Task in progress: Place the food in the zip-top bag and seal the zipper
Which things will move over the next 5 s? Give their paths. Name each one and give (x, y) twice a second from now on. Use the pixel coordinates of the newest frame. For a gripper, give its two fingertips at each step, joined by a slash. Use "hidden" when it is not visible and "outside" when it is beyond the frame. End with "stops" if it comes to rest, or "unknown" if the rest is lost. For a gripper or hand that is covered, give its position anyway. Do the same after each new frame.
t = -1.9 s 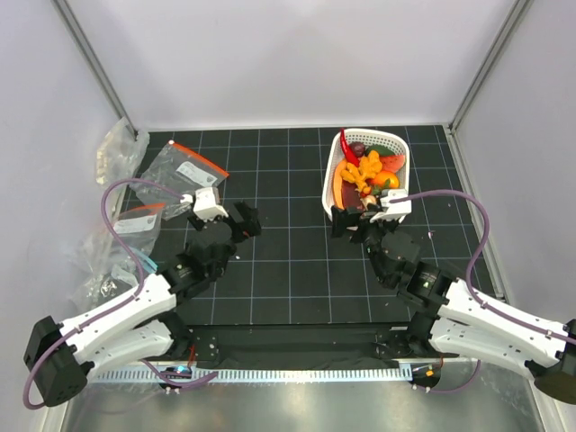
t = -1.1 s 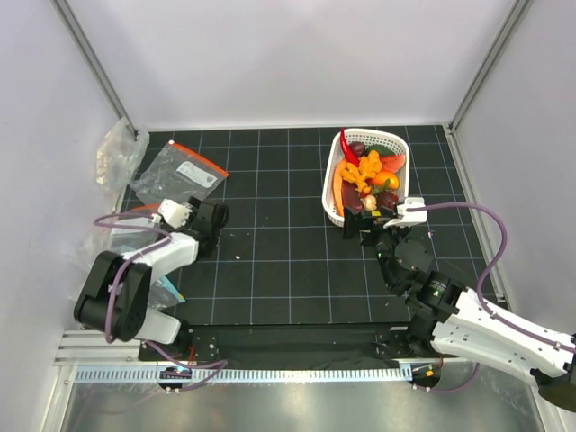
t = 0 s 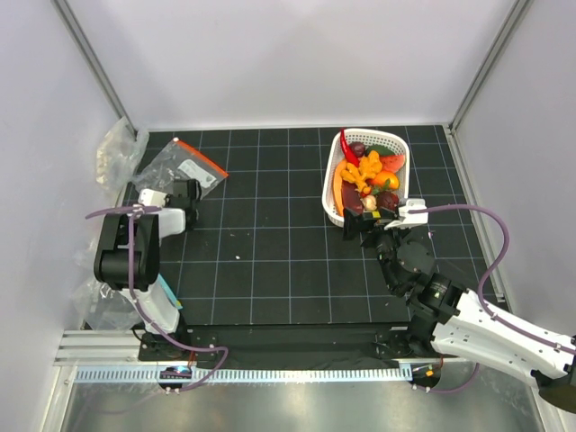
clear zip-top bag with orange zipper: (179, 175) (180, 173) (181, 170) (183, 167) (183, 167) (183, 167) (183, 164) (186, 158) (190, 158) (218, 168) (271, 201)
crumpled clear bag with orange zipper: (124, 236) (124, 234) (125, 232) (127, 227) (131, 221) (130, 221) (125, 215) (121, 208) (123, 206) (130, 208) (137, 210)
robot's left gripper: (184, 209)/(184, 209) (175, 220)/(182, 193) (171, 214)/(174, 202) (195, 201)/(195, 201) (215, 206)/(225, 186) (196, 212)/(204, 187) (179, 200)/(176, 180) (174, 183)/(173, 174) (179, 178)/(179, 178) (208, 189)/(208, 189) (252, 209)/(252, 209)

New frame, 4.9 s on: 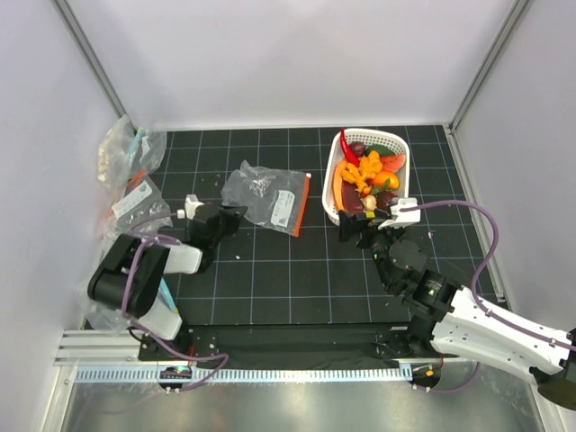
clear zip-top bag with orange zipper: (267, 197) (260, 209) (251, 217) (256, 219) (262, 221) (270, 224) (274, 220) (269, 229) (258, 240) (259, 237) (256, 249)
robot's left gripper: (245, 208)/(245, 208) (235, 211)/(235, 211) (231, 223)/(231, 223) (234, 225)/(234, 225) (238, 229)/(238, 229) (244, 233)/(244, 233) (229, 229)/(252, 213) (206, 225)/(230, 209) (216, 222)/(240, 209) (235, 212)/(261, 201) (254, 222)/(283, 217)
robot's right gripper: (341, 210)/(374, 209) (326, 216)/(359, 212) (304, 219)/(336, 213) (300, 233)/(317, 234) (295, 236)/(310, 239) (291, 237)/(304, 240) (297, 232)/(297, 232) (296, 233)/(296, 233) (285, 240)/(285, 240) (285, 240)/(285, 240) (280, 247)/(280, 247)

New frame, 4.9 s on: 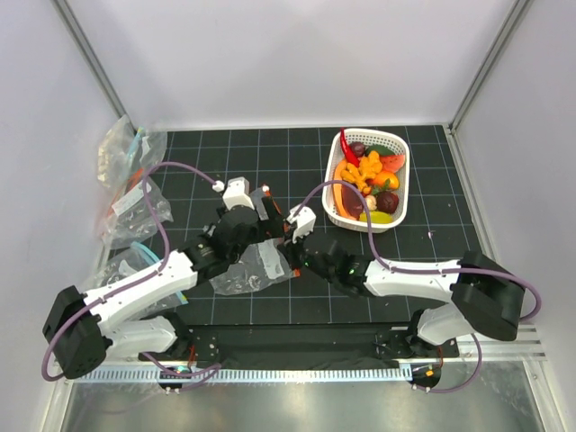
clear zip-top bag with orange zipper: (256, 247) (253, 256) (255, 255) (257, 253) (260, 252) (269, 252) (283, 252) (288, 250) (293, 244) (297, 234) (304, 235)
robot's left gripper: (253, 222)/(283, 217) (259, 223)/(282, 220) (270, 223)/(270, 223) (274, 224)/(274, 224) (284, 224)/(284, 224) (289, 226)/(289, 226) (301, 229)/(303, 230) (296, 230)/(307, 233) (295, 228)/(297, 228) (276, 220)/(276, 220) (270, 222)/(285, 226)
robot's right gripper: (279, 246)/(279, 245) (276, 252)/(276, 252) (271, 256)/(282, 246) (285, 245)/(300, 236) (288, 242)/(303, 235) (297, 238)/(297, 237) (306, 234)/(306, 233) (313, 235)/(313, 235) (325, 228)/(325, 228) (337, 224)/(338, 224) (338, 223)/(338, 223)

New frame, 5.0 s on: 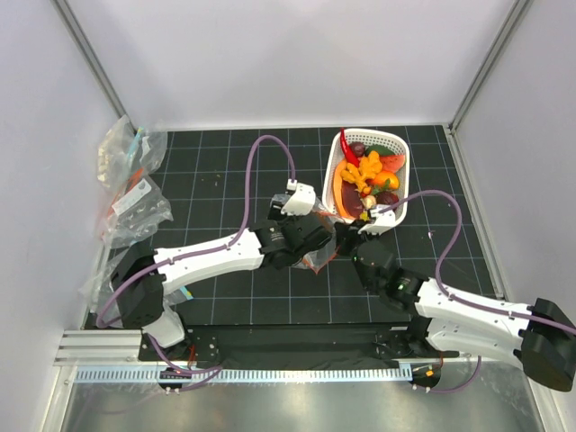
clear zip-top bag with orange zipper: (305, 235) (297, 236) (303, 233) (290, 226) (278, 224) (266, 220) (256, 217) (257, 220) (259, 222) (263, 226) (269, 236)
orange toy ginger root: (362, 171) (362, 171) (362, 171) (362, 171) (362, 171) (362, 171) (362, 171) (360, 174) (361, 177) (368, 186) (332, 221)
robot's left gripper: (271, 223)/(286, 226) (280, 229)/(295, 233) (292, 232)/(293, 232) (280, 225)/(280, 225) (266, 216)/(266, 216) (261, 216)/(261, 216) (249, 212)/(249, 212) (254, 217)/(254, 217) (256, 215)/(256, 215) (261, 221)/(261, 221) (274, 230)/(274, 230)
robot's right gripper: (338, 222)/(338, 222) (325, 225)/(325, 225) (325, 224)/(325, 224) (314, 223)/(326, 222) (303, 231)/(324, 224) (332, 210)/(358, 211) (357, 178)/(384, 190) (356, 156)/(381, 169) (374, 168)/(389, 176) (386, 163)/(403, 174) (337, 197)/(355, 200)

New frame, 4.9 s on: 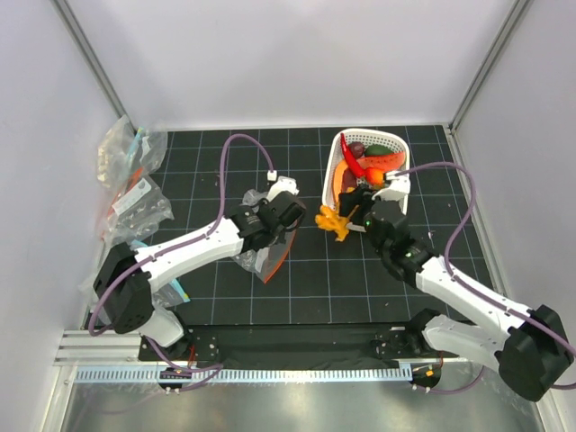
orange toy ginger root: (335, 220) (317, 229) (310, 234) (310, 233) (305, 227) (299, 230) (300, 231) (299, 232) (280, 240) (263, 247) (257, 250)
robot's left gripper: (273, 230)/(273, 230) (285, 232)/(285, 232) (286, 232)/(286, 232) (294, 237)/(294, 237) (294, 235)/(294, 235) (294, 235)/(294, 235) (292, 235)/(292, 235) (296, 236)/(296, 236) (288, 232)/(288, 232) (271, 224)/(271, 224) (271, 225)/(271, 225)
robot's right gripper: (343, 194)/(361, 198) (320, 203)/(338, 204) (315, 207)/(334, 209) (320, 208)/(340, 213) (309, 217)/(329, 220) (306, 220)/(321, 222) (314, 214)/(317, 215) (303, 223)/(306, 224) (283, 227)/(301, 226) (297, 209)/(315, 207) (339, 184)/(370, 192)

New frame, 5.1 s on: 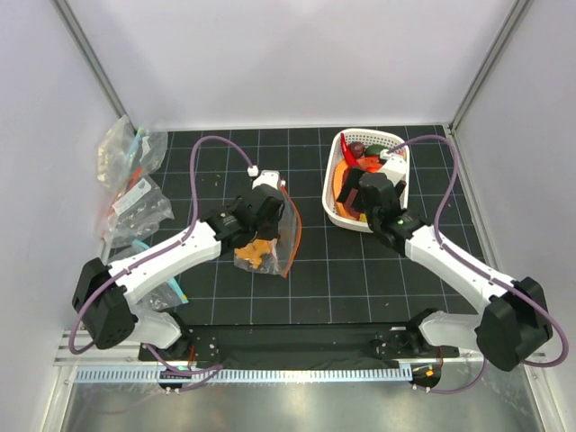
white perforated basket of toy food: (366, 180) (366, 181) (366, 183) (368, 187) (368, 190) (368, 191) (367, 191) stops
robot's left gripper: (274, 227)/(274, 227) (278, 229)/(278, 229) (280, 231)/(280, 231) (281, 233)/(281, 233) (282, 233)/(282, 233) (283, 234)/(283, 234) stops
robot's right gripper: (345, 188)/(375, 197) (352, 197)/(381, 209) (358, 201)/(380, 222) (368, 210)/(385, 230) (371, 205)/(379, 215) (364, 200)/(384, 222) (358, 208)/(378, 229) (355, 218)/(359, 222) (351, 201)/(366, 216) (351, 204)/(371, 223) (340, 208)/(359, 225)

